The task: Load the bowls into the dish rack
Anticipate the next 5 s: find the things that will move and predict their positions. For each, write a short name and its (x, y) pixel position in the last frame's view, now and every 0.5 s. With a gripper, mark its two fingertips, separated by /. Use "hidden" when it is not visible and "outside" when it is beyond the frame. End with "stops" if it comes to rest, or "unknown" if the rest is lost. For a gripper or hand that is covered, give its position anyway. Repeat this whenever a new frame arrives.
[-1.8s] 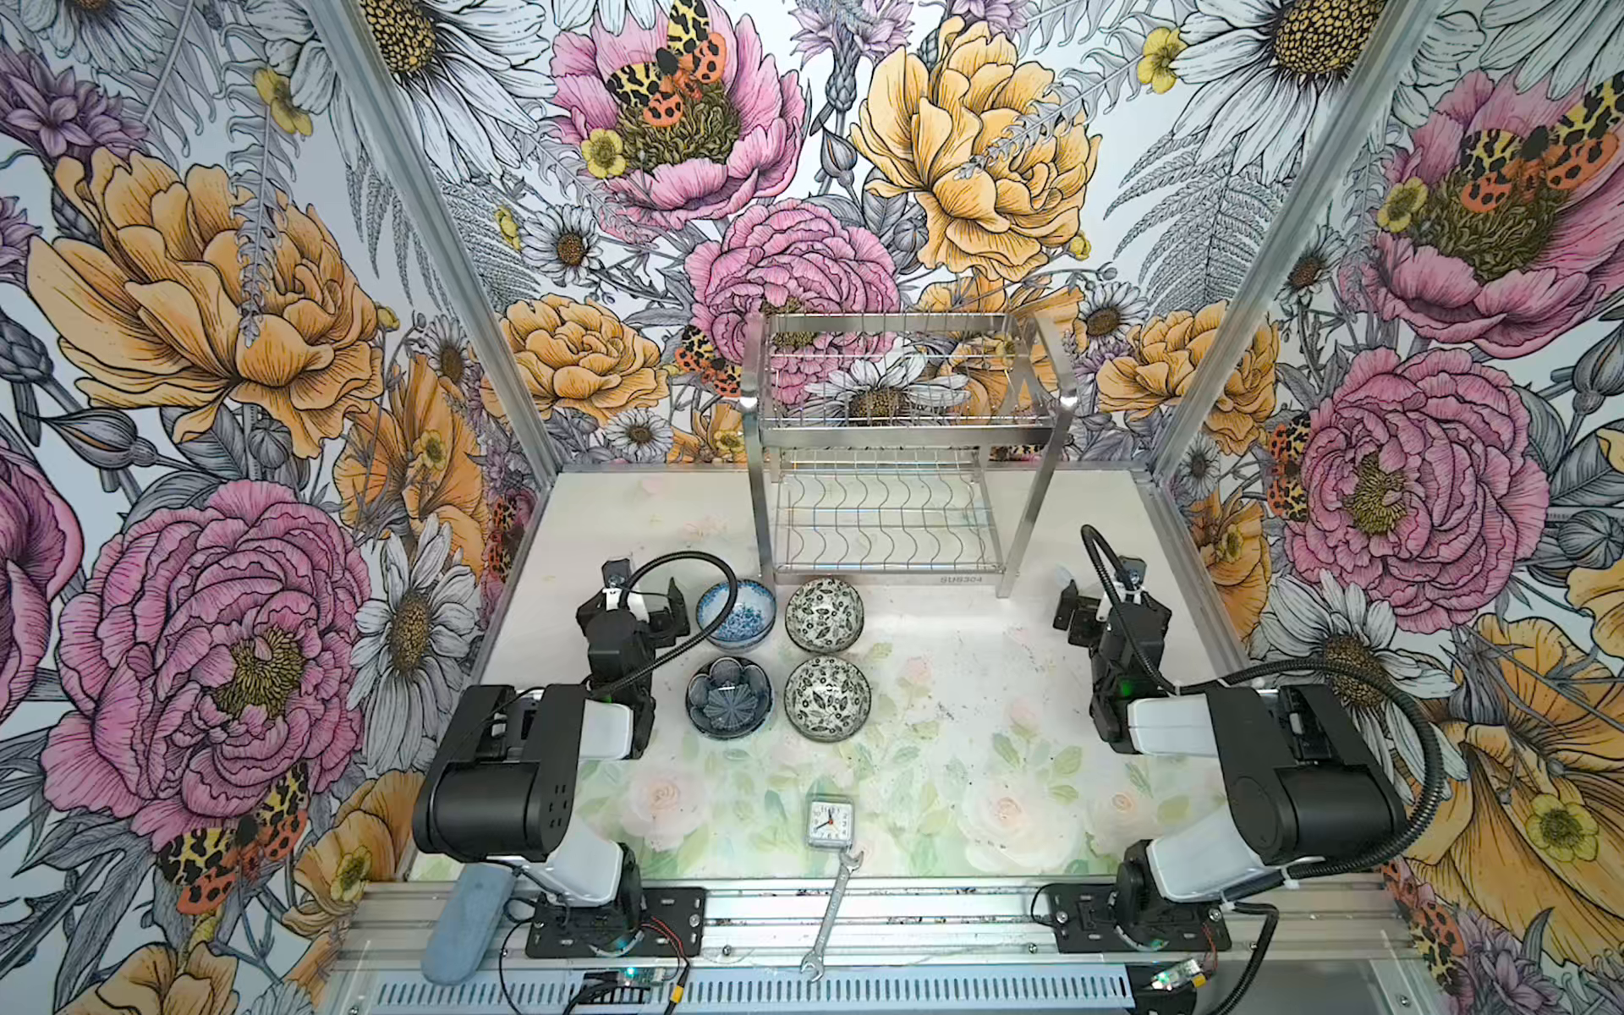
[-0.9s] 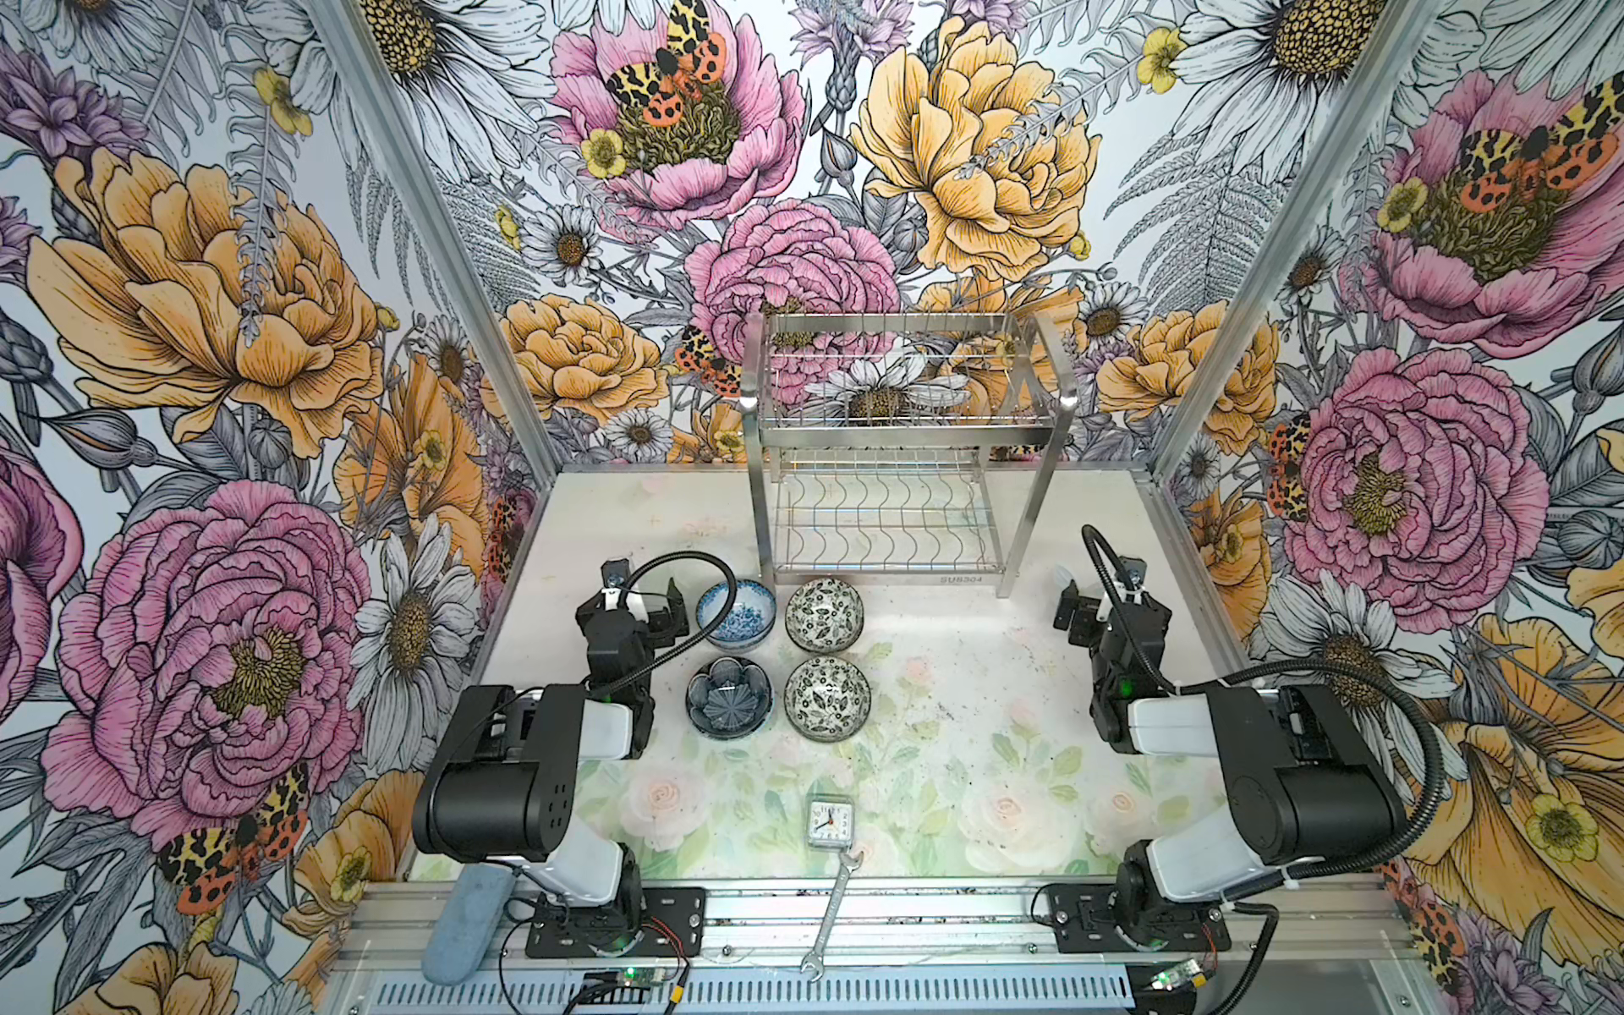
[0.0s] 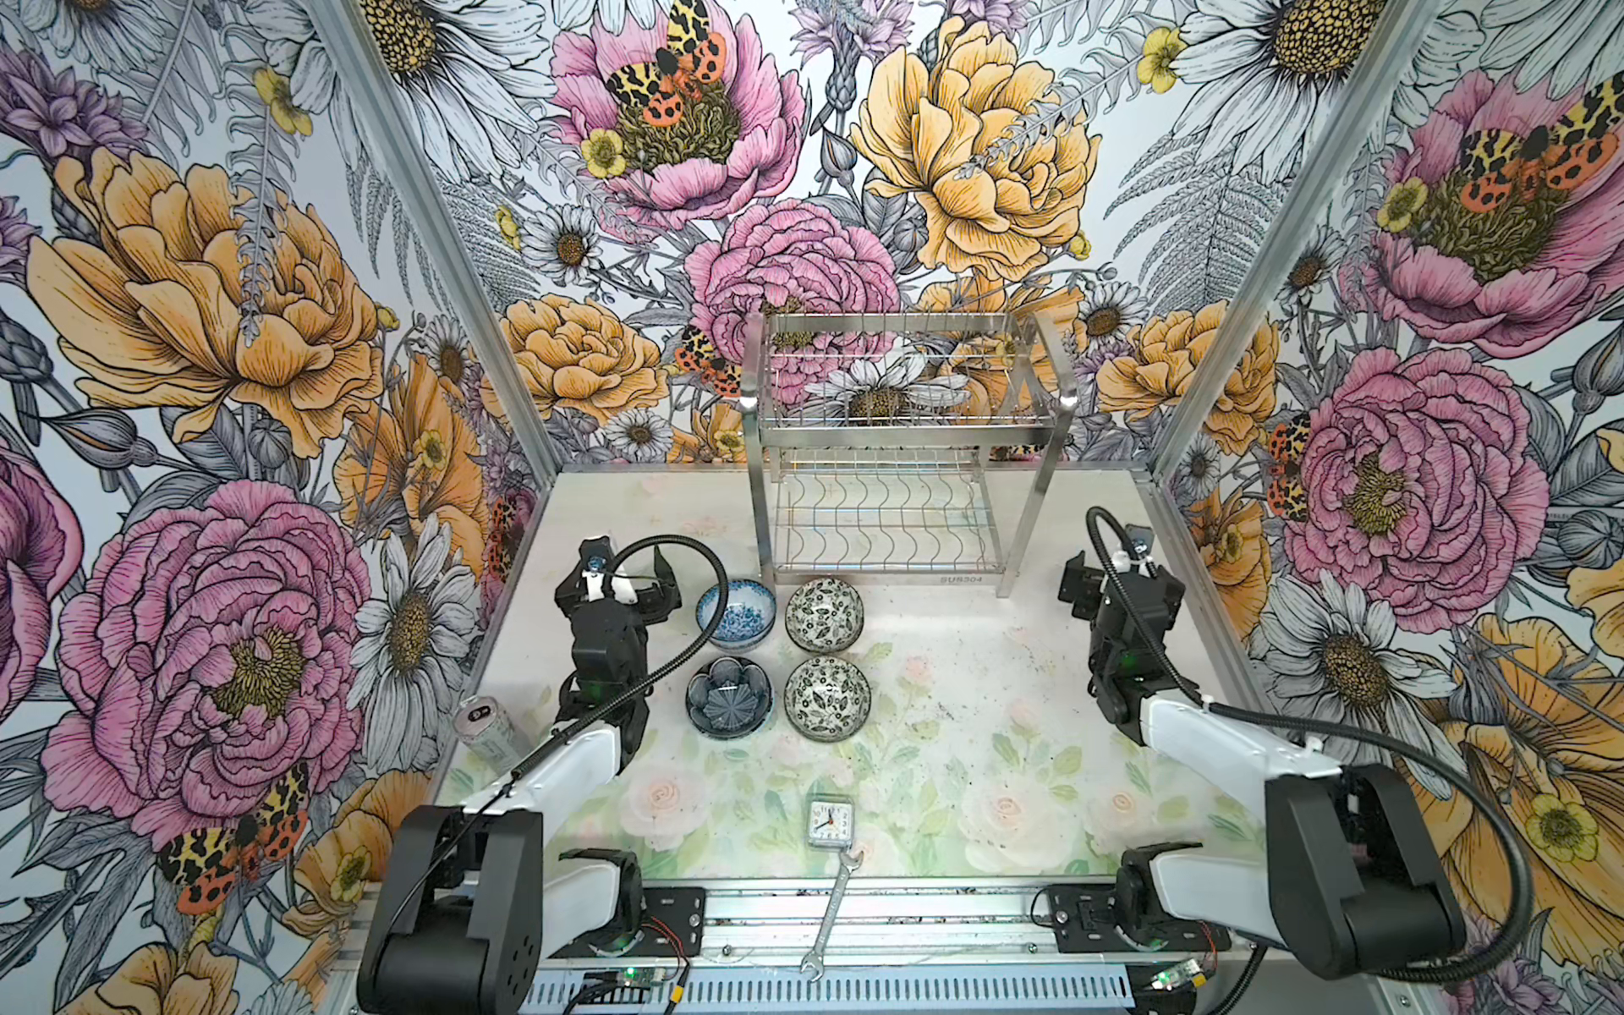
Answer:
blue and white floral bowl: (736, 612) (736, 612) (736, 612) (736, 612) (736, 612) (743, 607) (760, 596) (776, 585) (801, 581) (824, 578) (836, 575)
left gripper: (596, 553)/(657, 548) (622, 502)/(680, 497) (670, 572)/(701, 559) (708, 626)/(718, 610) (708, 623)/(716, 612) (714, 618)/(721, 610) (728, 609)/(736, 601) (742, 599)/(750, 592) (763, 598)/(770, 590) (783, 598)/(791, 591) (795, 596)/(804, 589)
right gripper: (1078, 551)/(1134, 556) (1028, 525)/(1078, 525) (991, 534)/(1032, 534) (962, 540)/(995, 540) (962, 540)/(995, 540) (953, 539)/(987, 541) (932, 537)/(966, 542) (911, 534)/(946, 543) (874, 546)/(905, 556) (849, 566)/(871, 576) (858, 571)/(871, 580)

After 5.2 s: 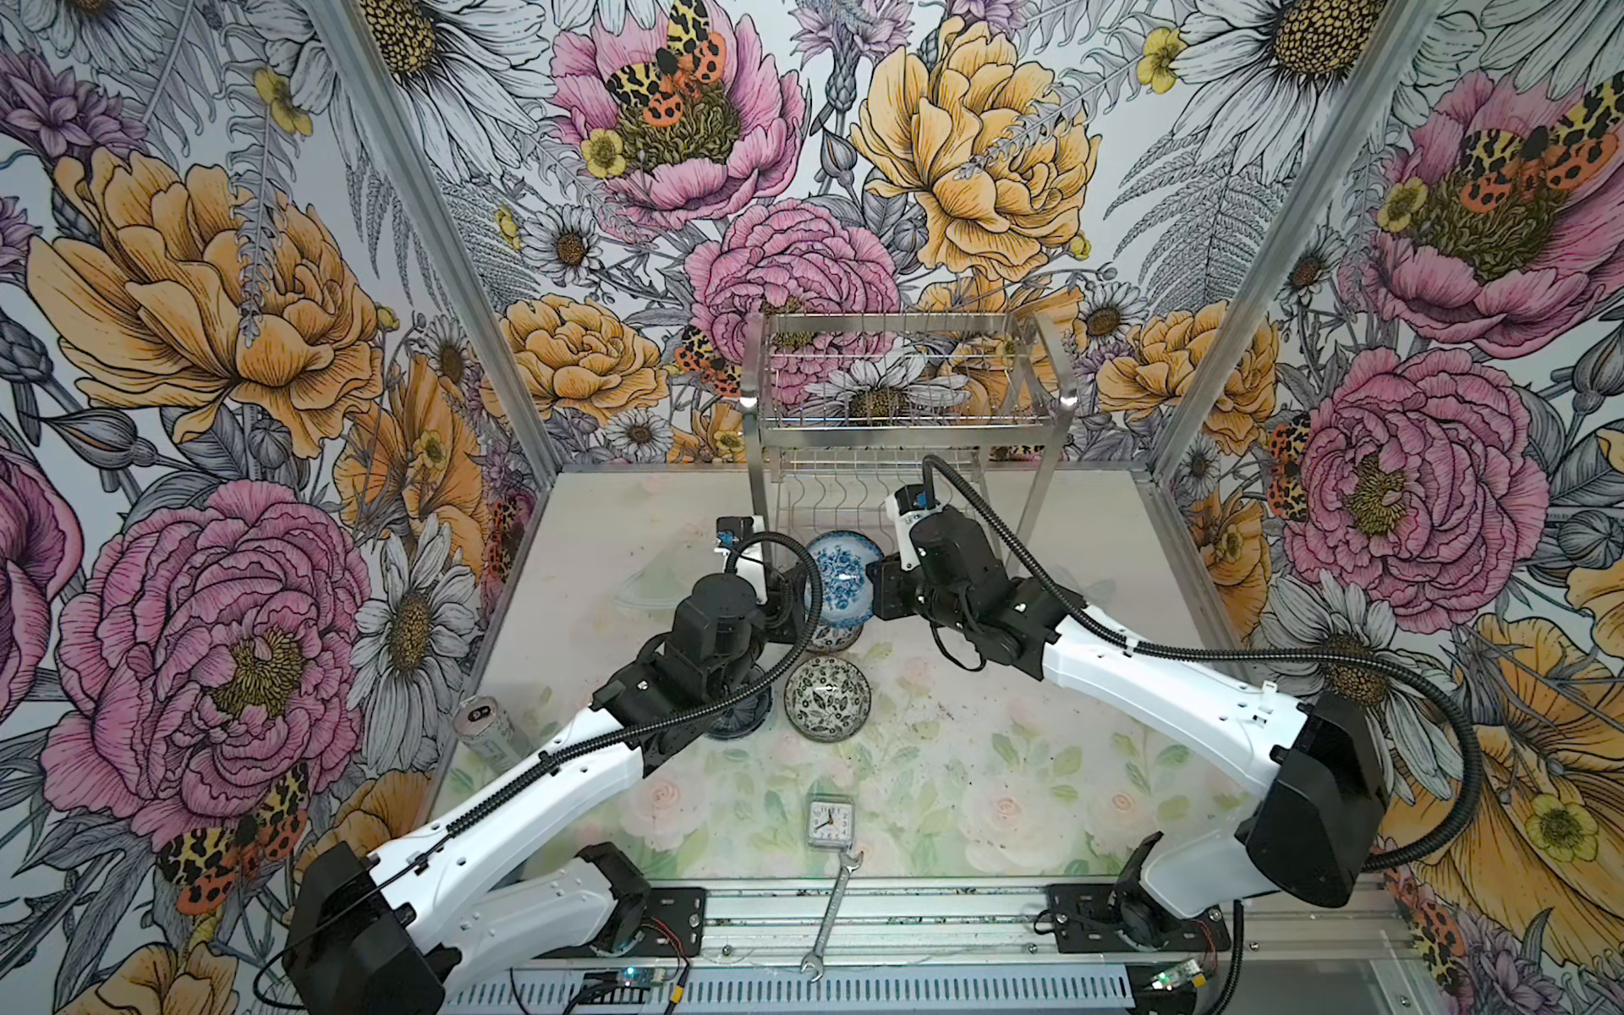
blue and white floral bowl: (840, 576) (913, 563) hidden hidden hidden (947, 475) (961, 475) (964, 475) hidden hidden (959, 477)
left gripper: (799, 596)/(809, 589) (690, 528)/(723, 518) (647, 528)/(695, 523) (640, 530)/(690, 525) (635, 531)/(687, 526) (632, 533)/(685, 528) (632, 533)/(685, 528) (632, 533)/(685, 528) (633, 533)/(685, 528) (634, 533)/(685, 528) (647, 533)/(698, 528)
right gripper: (865, 571)/(873, 579) (929, 571)/(936, 573) (954, 546)/(964, 543) (952, 513)/(962, 510) (947, 487)/(957, 485) (944, 470)/(954, 470) (959, 472)/(969, 472) (958, 472)/(974, 470) (959, 470)/(982, 468) (964, 466)/(995, 466) (969, 472)/(1000, 469)

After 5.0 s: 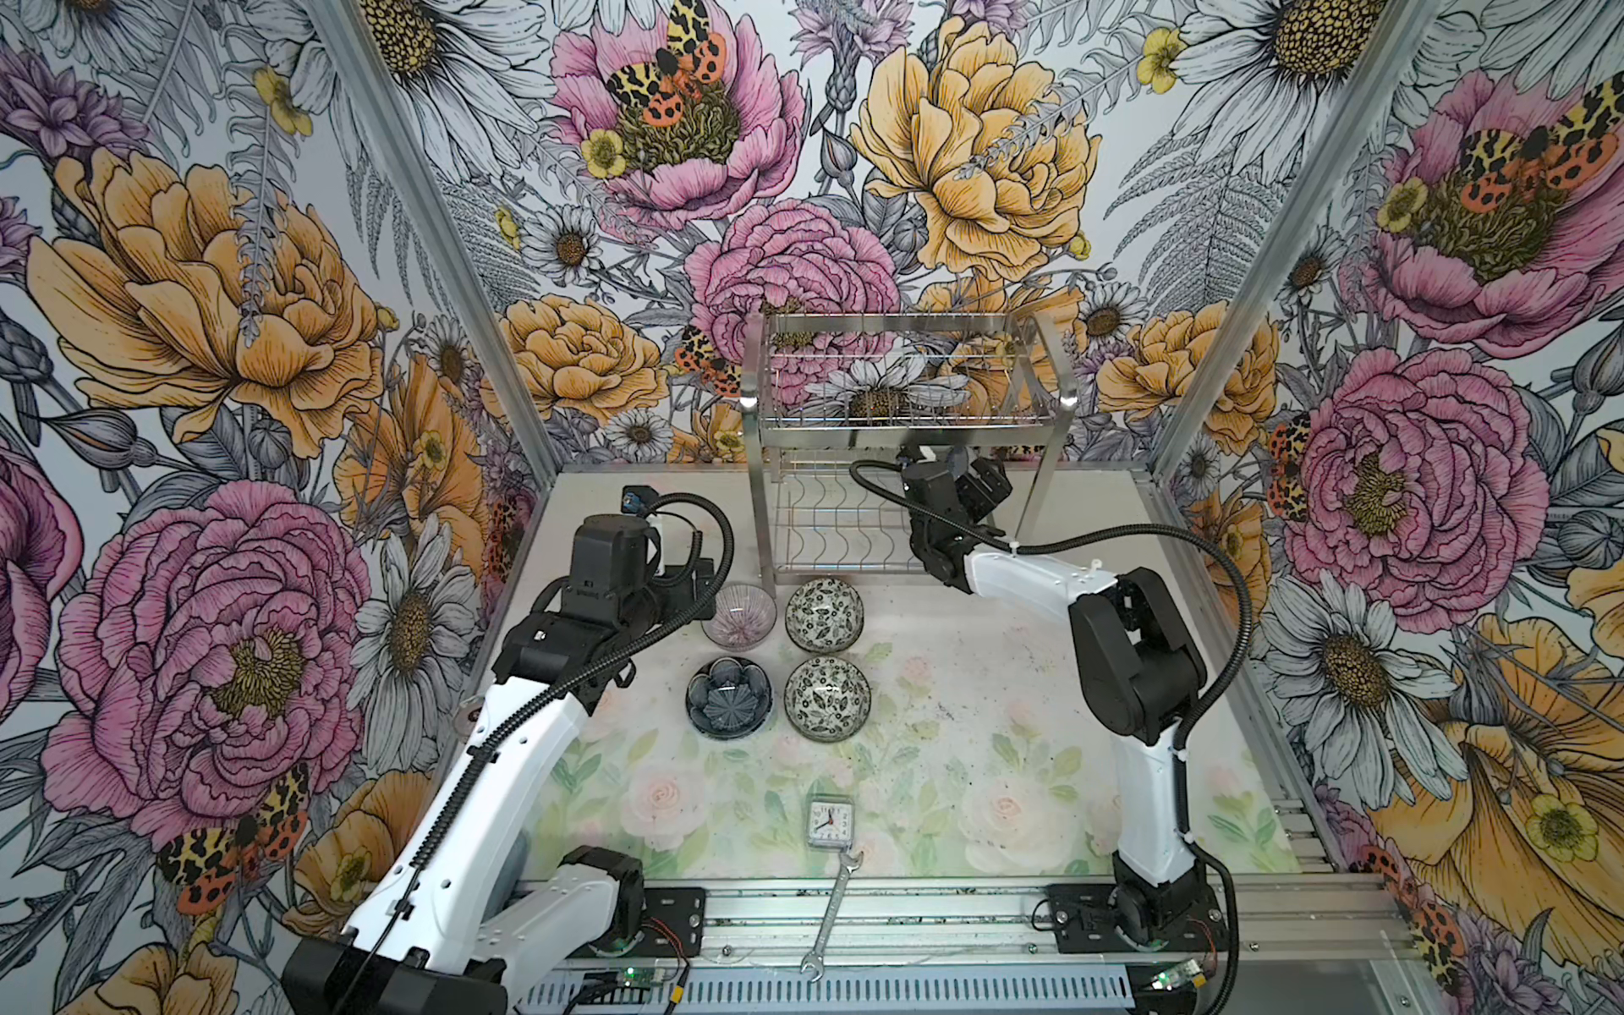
green leaf-patterned bowl: (825, 614) (825, 614) (825, 614) (825, 614) (825, 614) (825, 614) (826, 613) (832, 606) (834, 601) (855, 572) (879, 556)
left gripper: (647, 533)/(698, 528) (721, 562)/(756, 556) (770, 595)/(794, 591) (786, 617)/(807, 608) (792, 624)/(811, 614) (794, 622)/(808, 614) (798, 618)/(805, 613) (801, 614)/(809, 608) (803, 606)/(811, 601) (821, 577)/(829, 572) (840, 561)/(848, 556)
right gripper: (969, 472)/(1000, 469) (935, 523)/(970, 519) (931, 560)/(964, 552) (944, 565)/(977, 561) (949, 565)/(982, 563) (951, 564)/(984, 561) (953, 563)/(986, 560) (957, 561)/(990, 558) (954, 560)/(987, 558) (940, 557)/(973, 558) (917, 552)/(947, 558)

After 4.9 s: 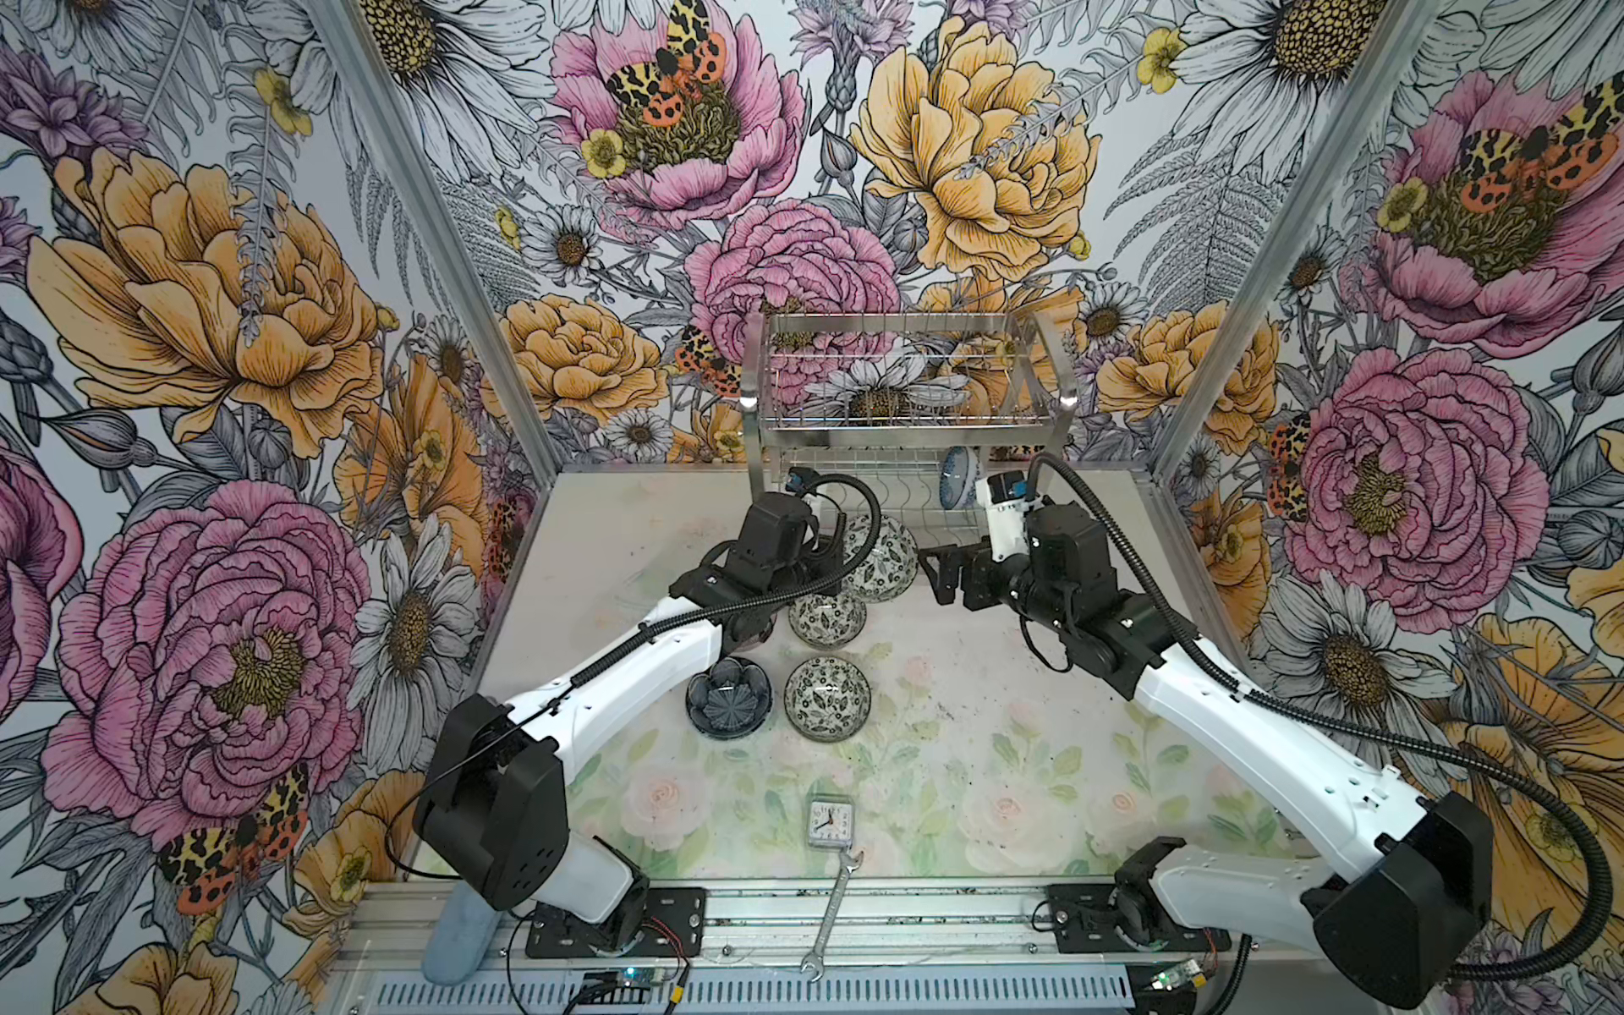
green leaf-patterned bowl: (875, 558) (891, 548) (906, 553) (910, 550) (920, 532) hidden (919, 475) stops
left gripper: (837, 563)/(845, 558) (850, 553)/(858, 548) (863, 558)/(870, 553) (815, 538)/(836, 509) (706, 527)/(743, 515) (655, 525)/(703, 520) stops
right gripper: (919, 553)/(952, 558) (908, 548)/(931, 558) (926, 556)/(936, 563) (933, 552)/(941, 556) (928, 535)/(938, 534) (931, 507)/(941, 505) (924, 482)/(934, 480) (922, 471)/(932, 468) (923, 469)/(934, 467) (918, 469)/(933, 466) (908, 467)/(932, 462)

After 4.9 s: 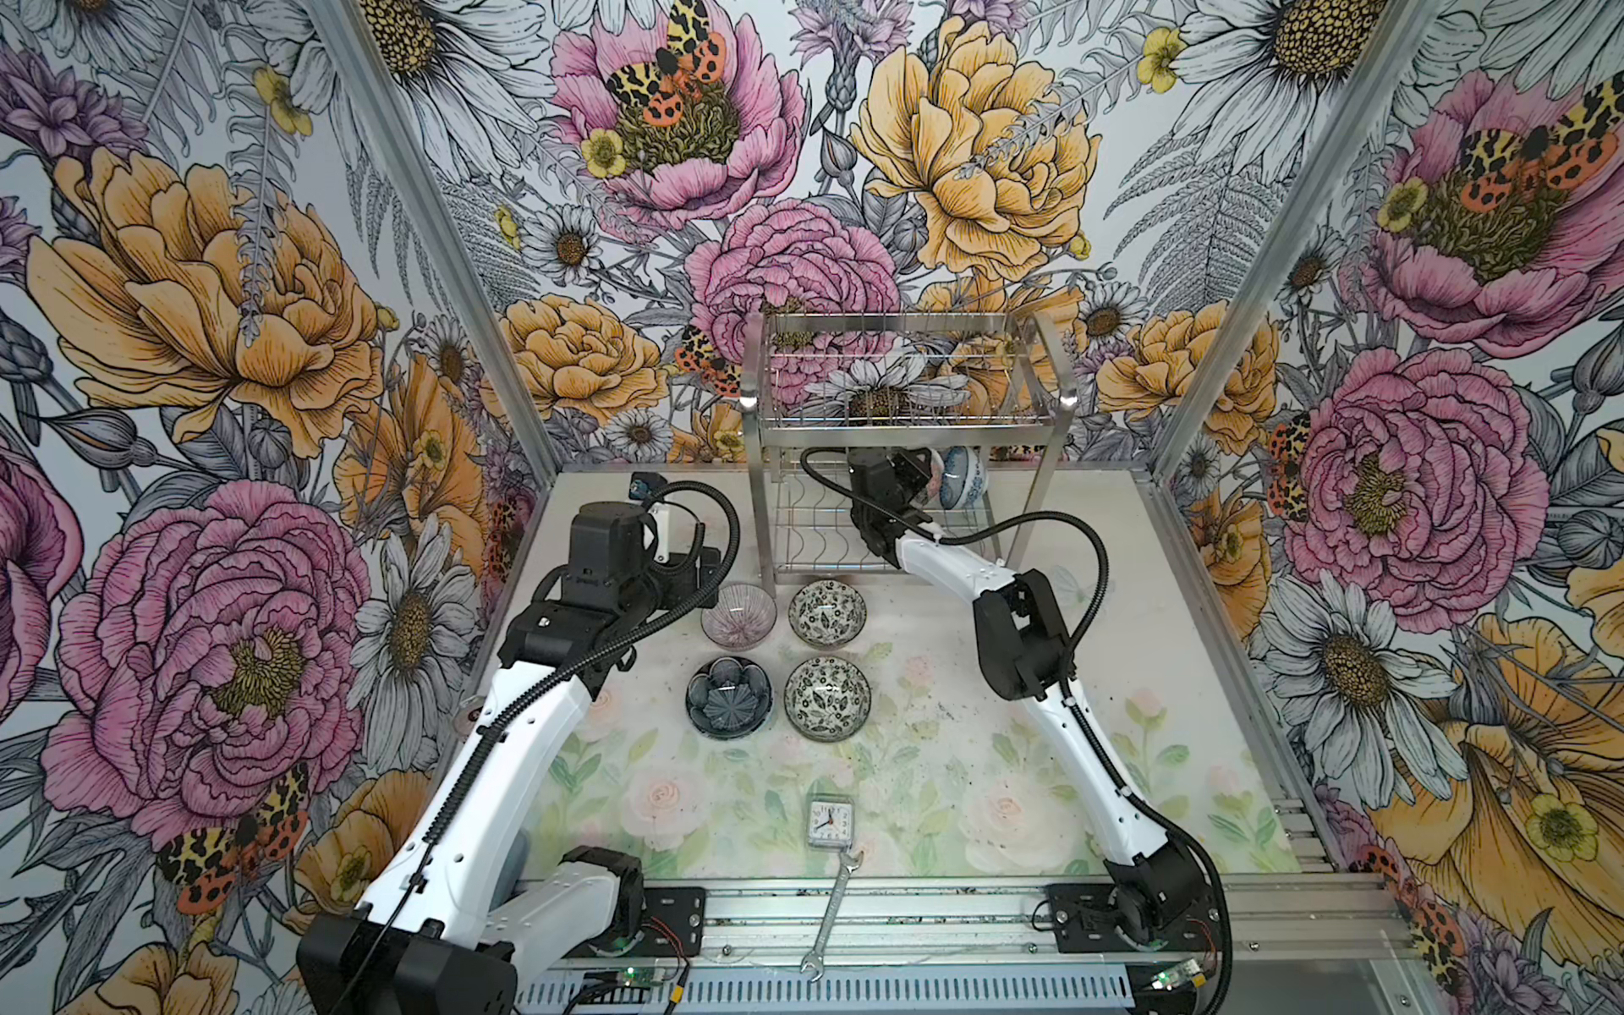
left gripper: (650, 525)/(700, 520) (650, 525)/(700, 520) (650, 525)/(700, 520) (659, 530)/(708, 525) (671, 537)/(717, 530) (683, 543)/(726, 535) (721, 576)/(759, 569) (749, 605)/(784, 598) (761, 627)/(797, 622) (737, 662)/(769, 652) (713, 698)/(741, 683)
right gripper: (906, 467)/(929, 462) (915, 467)/(944, 463) (924, 467)/(959, 464) (922, 490)/(957, 486) (916, 519)/(952, 513) (911, 548)/(946, 540) (913, 547)/(948, 540) (916, 546)/(952, 541) stops

